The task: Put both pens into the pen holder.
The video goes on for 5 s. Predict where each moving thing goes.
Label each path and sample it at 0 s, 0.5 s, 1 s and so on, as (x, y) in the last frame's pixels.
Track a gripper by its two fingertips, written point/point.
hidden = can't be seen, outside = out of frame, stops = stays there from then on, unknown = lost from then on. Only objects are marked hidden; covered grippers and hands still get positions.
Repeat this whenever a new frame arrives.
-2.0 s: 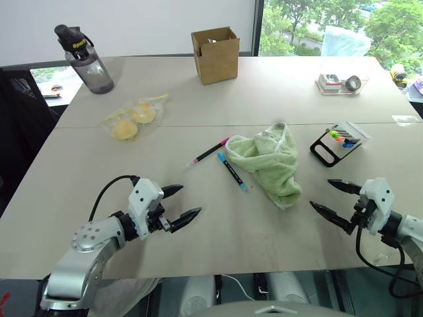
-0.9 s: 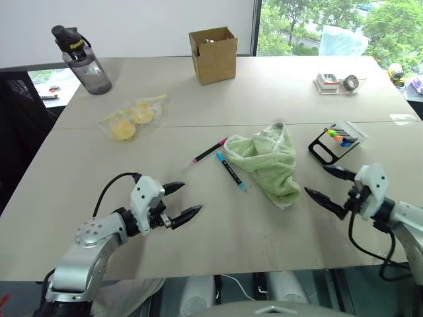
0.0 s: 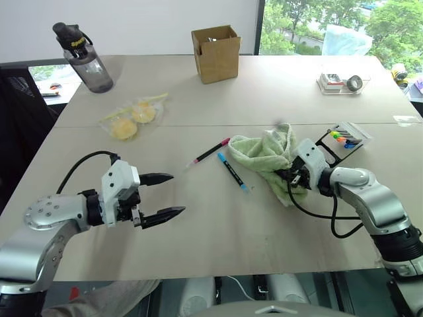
green towel: (272, 162) (281, 115) (413, 103) (401, 187) stops
black pen with pink cap: (209, 153) (209, 153) (209, 153) (209, 153) (209, 153) (209, 153) (210, 153) (215, 141) (235, 134) (256, 151) (259, 157)
left gripper: (174, 177)/(186, 208) (186, 157)/(200, 186) (222, 131)/(233, 166) (227, 135)/(236, 170) (202, 143)/(216, 169) (191, 152)/(206, 172) (193, 157)/(203, 169) (202, 153)/(204, 156) (218, 151)/(221, 154) (232, 166)/(235, 172) (231, 166)/(236, 179)
right gripper: (279, 166)/(274, 171) (293, 112)/(288, 115) outside outside (329, 156)/(313, 174) (316, 155)/(301, 176) (317, 158)/(299, 181) (313, 151)/(296, 171) (287, 142)/(275, 157) (260, 143)/(253, 158) (255, 147)/(251, 155)

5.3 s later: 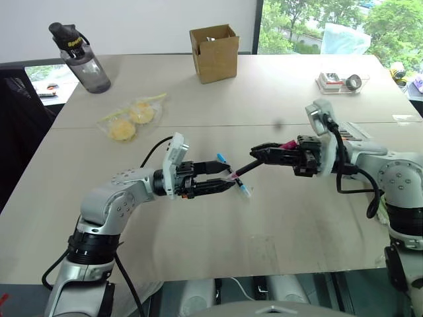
black pen with pink cap: (261, 161) (334, 133) (361, 123) (359, 124) (355, 128) (350, 132) stops
left gripper: (230, 166)/(236, 182) (240, 142)/(249, 163) (257, 137)/(266, 161) (261, 137)/(270, 161) (266, 137)/(275, 161) (270, 137)/(280, 161) (259, 143)/(273, 162) (239, 155)/(256, 168) (224, 158)/(241, 168) (222, 160)/(238, 164) (220, 158)/(223, 159)
right gripper: (251, 149)/(249, 154) (324, 123)/(319, 129) (353, 113)/(348, 121) (350, 114)/(346, 122) (349, 115)/(341, 129) (346, 109)/(331, 138) (325, 122)/(309, 152) (310, 159)/(296, 184) (306, 169)/(291, 193) (309, 170)/(293, 193) (311, 174)/(297, 197)

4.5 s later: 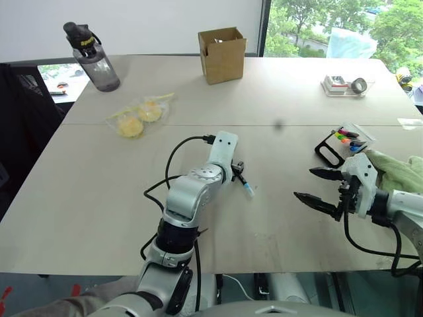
black pen with blue cap: (234, 174) hidden (256, 164) (261, 166) (265, 167) (268, 163) (331, 133) (356, 130) (358, 134) (357, 137) (357, 139)
left gripper: (222, 160)/(238, 164) (220, 158)/(223, 159) (255, 146)/(258, 148) (275, 143)/(279, 146) (281, 144)/(285, 147) (278, 143)/(282, 154) (257, 138)/(266, 153) (260, 132)/(269, 148) (265, 130)/(274, 148) (267, 131)/(276, 149) (268, 130)/(278, 148)
right gripper: (309, 170)/(293, 193) (311, 174)/(297, 197) (304, 168)/(289, 188) (283, 160)/(270, 179) (261, 161)/(254, 172) (258, 160)/(254, 167) (317, 124)/(312, 131) (346, 121)/(342, 128) (352, 126)/(348, 132) (354, 120)/(344, 137) (360, 110)/(341, 141)

